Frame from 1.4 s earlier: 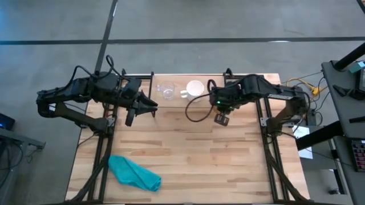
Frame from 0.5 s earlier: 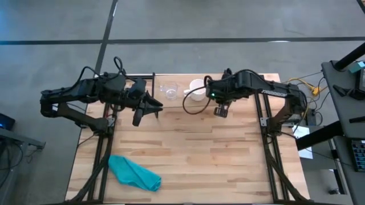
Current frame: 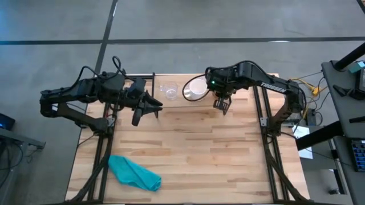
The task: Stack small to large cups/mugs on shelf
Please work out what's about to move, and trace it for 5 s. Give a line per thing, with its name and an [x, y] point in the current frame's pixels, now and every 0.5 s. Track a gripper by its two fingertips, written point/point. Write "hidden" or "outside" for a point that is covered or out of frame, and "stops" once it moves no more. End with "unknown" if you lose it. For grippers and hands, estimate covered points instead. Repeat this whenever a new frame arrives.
robot's left gripper: [163, 105]/[163, 107] [163, 105]/[163, 108] [163, 105]/[163, 108] [162, 105]/[162, 108] [145, 99]/[144, 102] [138, 100]/[138, 103] [124, 96]/[123, 99] [125, 105]/[124, 107] [129, 106]/[128, 108] [134, 108]/[133, 111] [136, 105]/[136, 107]
robot's right gripper: [218, 93]/[218, 93] [216, 93]/[216, 93] [216, 93]/[216, 92] [215, 94]/[216, 89] [217, 82]/[219, 79] [240, 78]/[242, 75] [242, 91]/[244, 88] [241, 102]/[241, 99] [244, 109]/[243, 107] [243, 113]/[242, 110] [235, 112]/[234, 110]

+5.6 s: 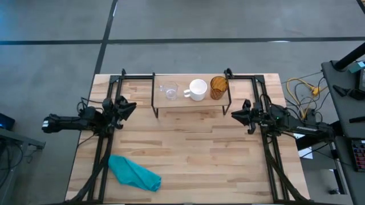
robot's left gripper: [138, 105]/[138, 107] [144, 110]/[144, 112] [145, 111]/[145, 113] stops

